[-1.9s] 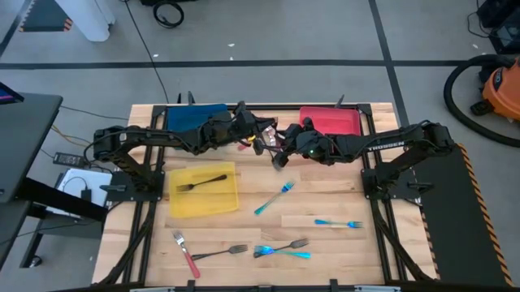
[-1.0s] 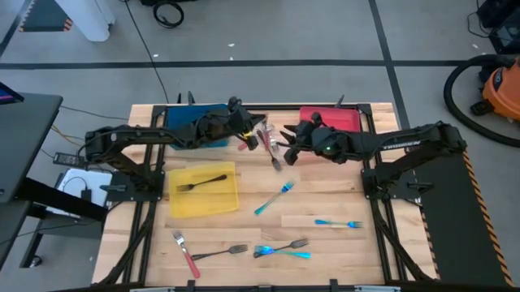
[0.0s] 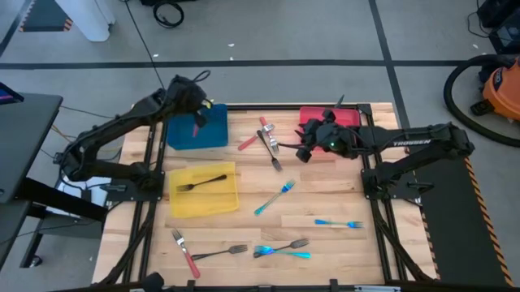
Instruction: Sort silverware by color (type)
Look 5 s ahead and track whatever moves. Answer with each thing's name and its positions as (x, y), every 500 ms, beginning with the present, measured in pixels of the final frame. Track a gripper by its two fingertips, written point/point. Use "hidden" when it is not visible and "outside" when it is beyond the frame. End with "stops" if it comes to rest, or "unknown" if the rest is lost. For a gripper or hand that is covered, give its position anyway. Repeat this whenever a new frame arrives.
robot's left gripper: (203, 100)/(203, 100) (199, 111)/(199, 111) (202, 112)/(202, 112) (200, 111)/(203, 114) (214, 121)/(216, 124) (224, 140)/(226, 144) (227, 148)/(228, 152) stops
robot's right gripper: (296, 130)/(299, 125) (300, 127)/(304, 122) (300, 129)/(304, 124) (301, 130)/(304, 124) (295, 143)/(298, 138) (286, 146)/(289, 141) (267, 142)/(270, 138) (262, 142)/(266, 138) stops

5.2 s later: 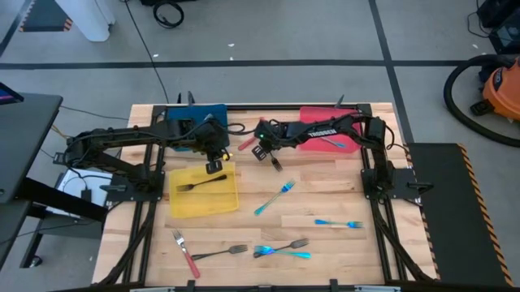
black fork: (270, 151) (270, 149) (271, 147) (264, 154) (249, 164) (233, 171) (221, 177) (216, 184) (216, 185) (215, 185) (213, 190)
robot's left gripper: (225, 149)/(226, 153) (225, 149)/(226, 153) (225, 149)/(226, 153) (223, 130)/(224, 135) (221, 109)/(223, 114) (221, 98)/(223, 103) stops
robot's right gripper: (263, 144)/(267, 141) (263, 146)/(266, 143) (263, 142)/(264, 141) (256, 148)/(256, 147) (235, 165)/(235, 164) (219, 172)/(219, 171) (211, 177)/(210, 176) (206, 186)/(206, 184) (209, 188)/(208, 186) (210, 186)/(209, 184) (210, 186)/(209, 182)

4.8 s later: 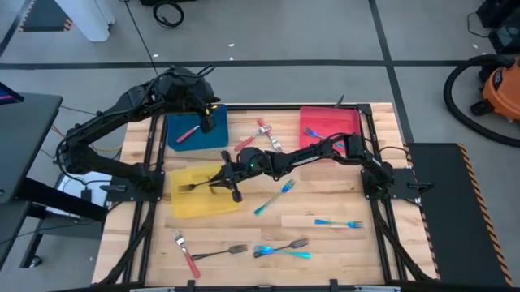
black fork: (214, 187) (212, 194) (216, 195) (216, 195) (216, 195) (216, 195) (216, 195) (217, 195) (219, 195) (223, 193) (223, 192)
robot's left gripper: (220, 100)/(223, 105) (220, 100)/(222, 105) (217, 105)/(219, 110) (208, 116)/(210, 120) (211, 132)/(212, 137) (205, 173)/(205, 176) (206, 202)/(205, 206) (216, 204)/(215, 208) (218, 205)/(217, 208) (223, 193)/(222, 197) (222, 185)/(222, 189)
robot's right gripper: (209, 185)/(209, 182) (209, 186)/(208, 182) (210, 185)/(210, 180) (221, 192)/(220, 188) (227, 216)/(225, 212) (246, 222)/(243, 219) (261, 217)/(258, 214) (272, 218)/(269, 214) (273, 222)/(269, 217) (275, 225)/(272, 220) (280, 234)/(277, 230)

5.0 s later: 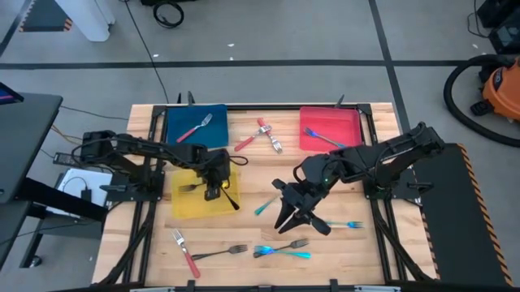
robot's left gripper: (222, 185)/(222, 189) (216, 186)/(217, 190) (227, 182)/(227, 185) (245, 160)/(245, 165) (228, 140)/(228, 144) (223, 126)/(224, 130) (228, 126)/(229, 130) (227, 128)/(227, 132) (226, 128)/(227, 132) (226, 125)/(227, 129) (224, 120)/(225, 124)
robot's right gripper: (280, 234)/(277, 230) (282, 237)/(278, 232) (282, 225)/(279, 220) (288, 183)/(286, 179) (274, 154)/(274, 150) (264, 129)/(265, 125) (257, 118)/(257, 112) (252, 126)/(251, 122) (260, 133)/(258, 129) (255, 135)/(253, 131) (255, 137)/(253, 134)

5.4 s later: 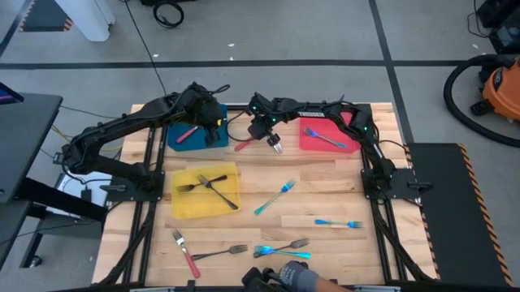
pink-handled fork: (253, 138) (253, 138) (253, 138) (253, 138) (255, 137) (255, 134) (255, 131) (256, 129) (255, 126) (257, 125) (255, 116)
robot's right gripper: (255, 134)/(253, 131) (257, 137)/(255, 134) (257, 136)/(255, 133) (258, 136)/(256, 133) (260, 136)/(259, 133) (260, 133)/(259, 132) (260, 130)/(260, 130) (264, 130)/(264, 129) (259, 125)/(259, 125) (262, 126)/(262, 126) (262, 117)/(262, 117)

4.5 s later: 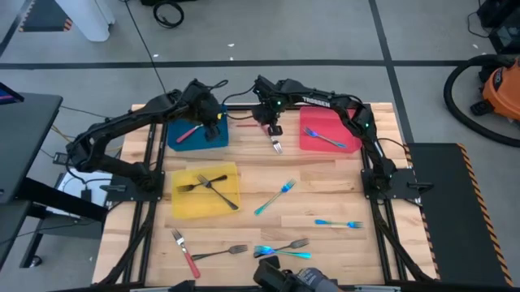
pink-handled fork: (257, 125) (255, 116) (254, 121) (251, 124) (251, 124) (250, 122) (240, 119) (223, 119) (206, 123) (202, 127) (203, 132)
robot's left gripper: (219, 118)/(221, 121) (217, 114)/(219, 118) (228, 116)/(230, 123) (237, 124)/(238, 131) (243, 123)/(243, 126) (240, 123)/(240, 124) (230, 120)/(231, 121) (197, 128)/(198, 129) (191, 131)/(192, 132) (195, 131)/(197, 132) (196, 129)/(199, 133)
robot's right gripper: (262, 126)/(262, 126) (262, 117)/(262, 117) (261, 122)/(261, 122) (257, 125)/(257, 125) (257, 125)/(257, 125) (258, 121)/(258, 120) (257, 116)/(256, 112) (266, 105)/(266, 101) (277, 105)/(277, 101) (279, 110)/(279, 107) (280, 113)/(280, 109)

